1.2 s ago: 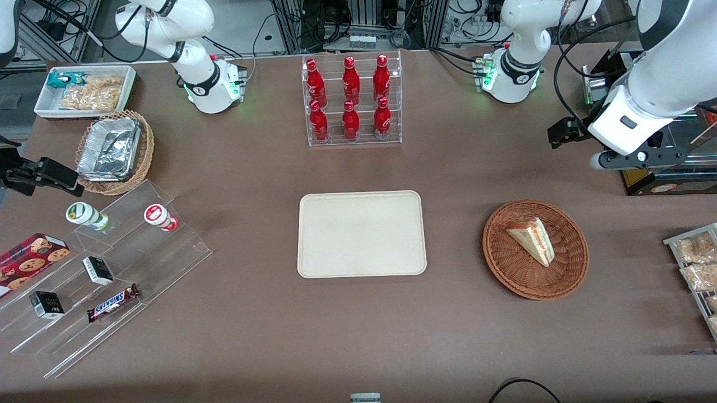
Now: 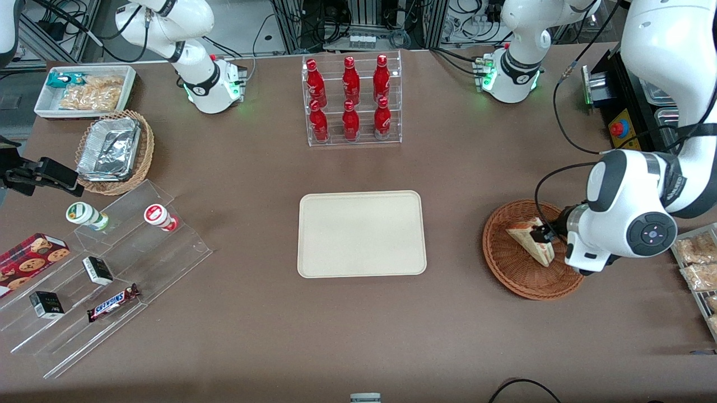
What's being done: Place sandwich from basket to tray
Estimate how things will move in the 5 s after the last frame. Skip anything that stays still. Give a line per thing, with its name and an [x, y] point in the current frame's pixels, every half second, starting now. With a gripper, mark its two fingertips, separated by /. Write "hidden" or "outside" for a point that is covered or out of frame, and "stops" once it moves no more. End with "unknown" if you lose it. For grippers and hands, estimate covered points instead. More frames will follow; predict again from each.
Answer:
triangular sandwich: [532, 241] [532, 241] [532, 241] [532, 241] [532, 241] [532, 241] [529, 242] [472, 237] [400, 230] [366, 226] hidden
gripper: [537, 228]/[567, 210] [526, 251]/[546, 228] [522, 251]/[541, 228] [536, 255]/[555, 230] [529, 252]/[547, 228] [524, 252]/[541, 229] [526, 247]/[533, 237] [479, 241]/[484, 237] [392, 220]/[398, 218] [357, 216]/[364, 214] [354, 221]/[368, 218]

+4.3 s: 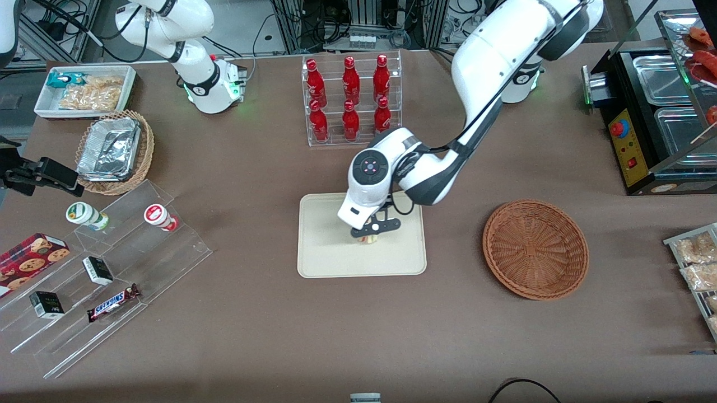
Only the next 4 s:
gripper: [363, 215]/[370, 213] [357, 219]/[365, 217] [348, 224]/[373, 220] [357, 234]/[387, 227] [453, 228]/[491, 220] [567, 185]/[613, 178] [559, 144]/[605, 138] [559, 144]/[605, 138] [566, 147]/[612, 140]

